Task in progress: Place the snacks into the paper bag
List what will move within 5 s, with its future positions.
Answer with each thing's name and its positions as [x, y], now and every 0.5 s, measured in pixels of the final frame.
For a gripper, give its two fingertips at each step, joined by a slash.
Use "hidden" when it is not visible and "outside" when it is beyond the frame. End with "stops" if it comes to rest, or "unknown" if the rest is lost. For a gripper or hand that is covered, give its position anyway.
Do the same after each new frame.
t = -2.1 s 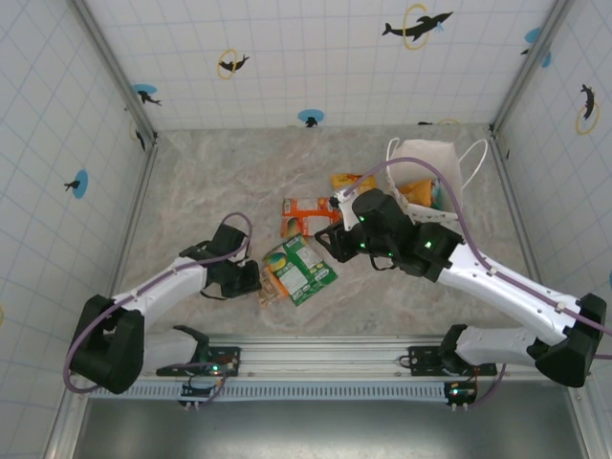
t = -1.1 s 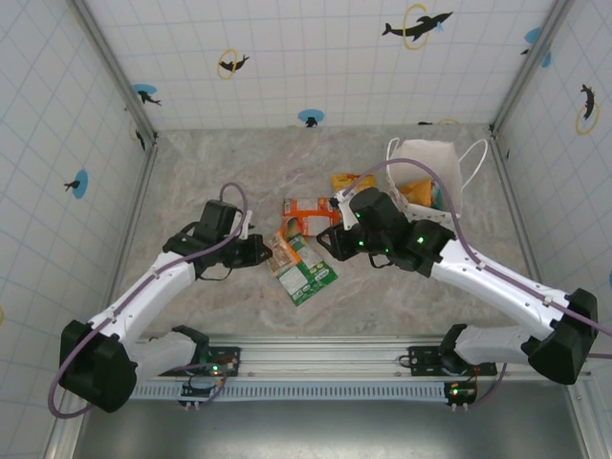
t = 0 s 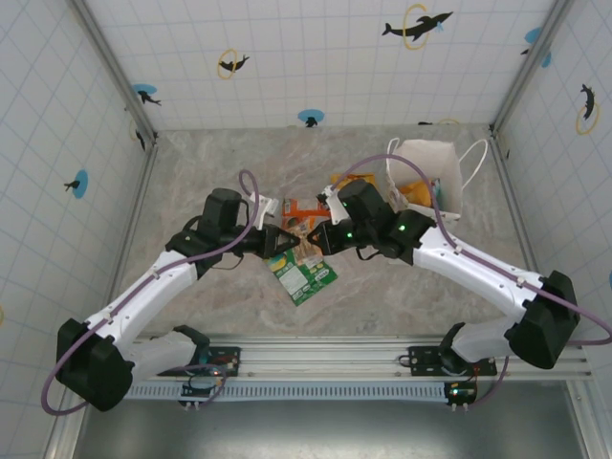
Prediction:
small clear snack packet with orange edge: [306, 239] [331, 205] [391, 151] hidden hidden hidden hidden hidden hidden hidden hidden
robot's left gripper: [296, 241]/[299, 242] [299, 224]/[312, 228] [322, 214]/[335, 219] [325, 213]/[339, 218] [322, 212]/[336, 216] [307, 226]/[323, 227] [274, 253]/[289, 246] [263, 275]/[276, 266] [270, 277]/[280, 268] [277, 281]/[287, 272] [283, 276]/[287, 272]
robot's right gripper: [309, 239]/[310, 238] [334, 205]/[335, 204] [393, 151]/[395, 151] [437, 151]/[438, 151] [431, 162]/[440, 165] [381, 186]/[391, 186] [345, 212]/[356, 208] stops

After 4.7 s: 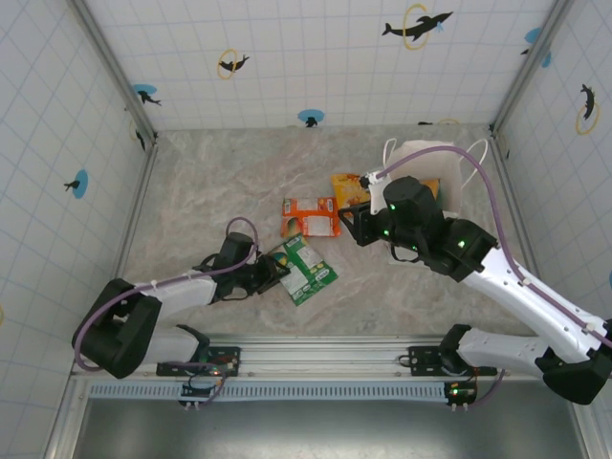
green snack pouch: [300, 270] [306, 266] [304, 260] [298, 250] [299, 237] [301, 225] [301, 217] [303, 213] [304, 217] [307, 219] [316, 193]
robot's left gripper: [279, 279]/[288, 271] [286, 273]/[286, 272] [284, 261]/[284, 261] [284, 247]/[284, 247] [292, 230]/[292, 230] [297, 217]/[297, 217] [300, 212]/[301, 212] [304, 209]/[304, 209] [303, 210]/[303, 209] [280, 216]/[303, 204] [257, 218]/[284, 204]
robot's right gripper: [340, 213]/[350, 209] [343, 216]/[354, 212] [346, 218]/[357, 214] [345, 217]/[355, 212] [341, 222]/[352, 215] [318, 247]/[331, 234] [308, 253]/[324, 237] [302, 242]/[316, 230] [313, 230]/[315, 229] [319, 229]/[321, 228] [329, 199]/[331, 197]

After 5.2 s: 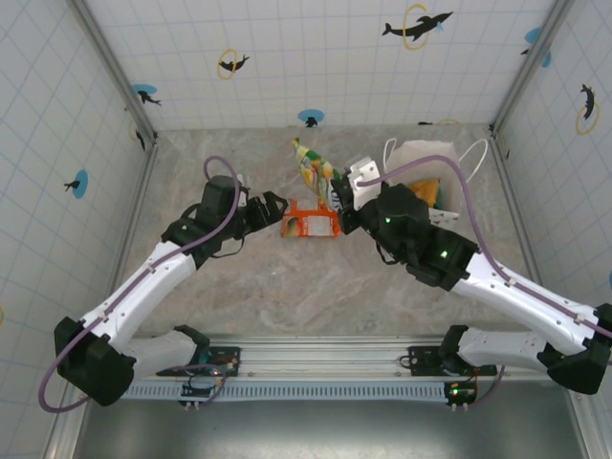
green snack pouch: [321, 176] [366, 122] [435, 129] [455, 156] [434, 176] [412, 194] stops
robot's left gripper: [258, 217]/[285, 203] [270, 209]/[296, 196] [274, 209]/[300, 196] [275, 207]/[301, 195] [275, 207]/[301, 195] [274, 207]/[301, 197] [275, 222]/[300, 215] [275, 223]/[292, 216] [278, 227]/[291, 220] [283, 227]/[293, 222] [294, 223]/[294, 223]
robot's right gripper: [334, 182]/[336, 181] [378, 131]/[380, 130] [451, 132]/[454, 132] [457, 152]/[460, 152] [445, 155]/[457, 158] [444, 164]/[457, 166] [398, 197]/[409, 196] [387, 209]/[397, 207] [382, 209]/[392, 206] stops

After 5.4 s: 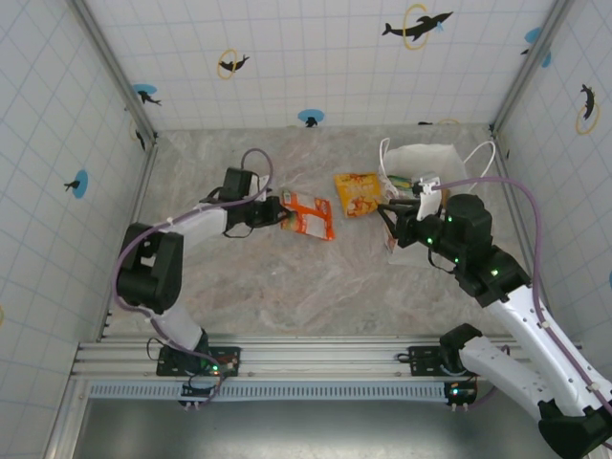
orange and white snack pouch: [307, 214] [307, 222] [307, 229] [307, 236] [315, 243] [320, 248] [330, 225] [342, 196] [368, 162] [425, 130] [450, 131]
robot's left gripper: [288, 215]/[289, 214] [286, 210]/[287, 210] [286, 218]/[287, 218] [287, 229]/[288, 229] [294, 235]/[294, 236] [297, 234]/[297, 235] [298, 230]/[298, 234] [289, 203]/[303, 231] [278, 190]/[303, 204] [293, 193]/[317, 207] [302, 193]/[324, 207]
robot's right gripper: [379, 207]/[389, 203] [368, 212]/[378, 206] [358, 213]/[366, 204] [340, 234]/[347, 220] [327, 241]/[335, 224] [320, 249]/[325, 235] [326, 236]/[326, 235] [338, 220]/[338, 219] [380, 156]/[382, 155] [443, 131]/[444, 131] [468, 111]/[470, 111]

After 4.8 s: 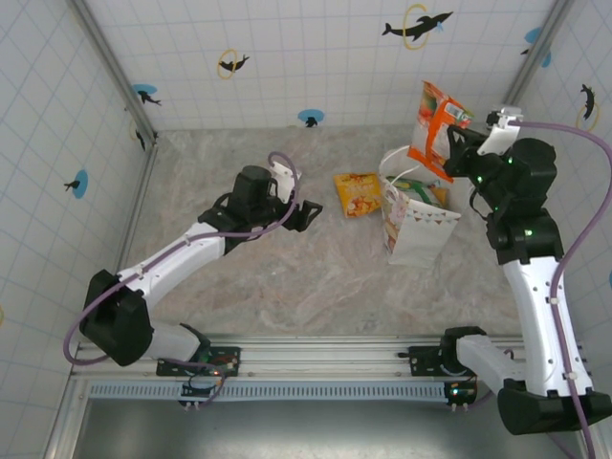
orange and white snack pouch: [440, 131] [466, 131] [450, 151] [435, 171] [420, 190] stops
robot's left gripper: [298, 195]/[321, 208] [306, 189]/[328, 201] [302, 177]/[327, 181] [305, 176]/[329, 178] [311, 178]/[335, 180] [318, 191]/[337, 189] [325, 204]/[338, 198] [331, 206]/[343, 199] [336, 206]/[346, 198] [348, 196]/[352, 192] [342, 189]/[342, 189]
robot's right gripper: [452, 128]/[453, 128] [474, 124]/[475, 124] [441, 157]/[442, 157] [427, 166]/[429, 167] [438, 163]/[450, 167] [420, 169]/[432, 171] [419, 172]/[431, 174] [416, 171]/[428, 172] [417, 171]/[429, 172] [419, 172]/[431, 174] [416, 176]/[427, 177]

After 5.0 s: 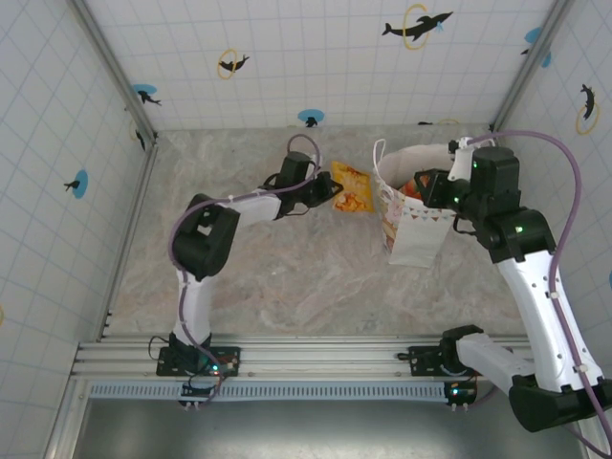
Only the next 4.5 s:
yellow snack pouch: [352, 188] [336, 182] [325, 179] [329, 178] [340, 175] [352, 170] [374, 158] [410, 141] [453, 140] [453, 162]
robot's left gripper: [342, 189]/[342, 189] [323, 183]/[323, 183] [308, 185]/[308, 185] [310, 182]/[310, 182] [315, 182]/[316, 182] [329, 178]/[329, 178] [335, 170]/[336, 171] [334, 156]/[343, 165] [358, 161]/[367, 168] [384, 161]/[387, 163]
robot's right gripper: [416, 176]/[427, 177] [402, 173]/[412, 173] [388, 169]/[399, 168] [372, 166]/[384, 162] [365, 166]/[375, 161] [361, 173]/[366, 168] [368, 172]/[370, 171] [417, 147]/[420, 147] [457, 147]/[460, 148] [458, 165]/[461, 166]

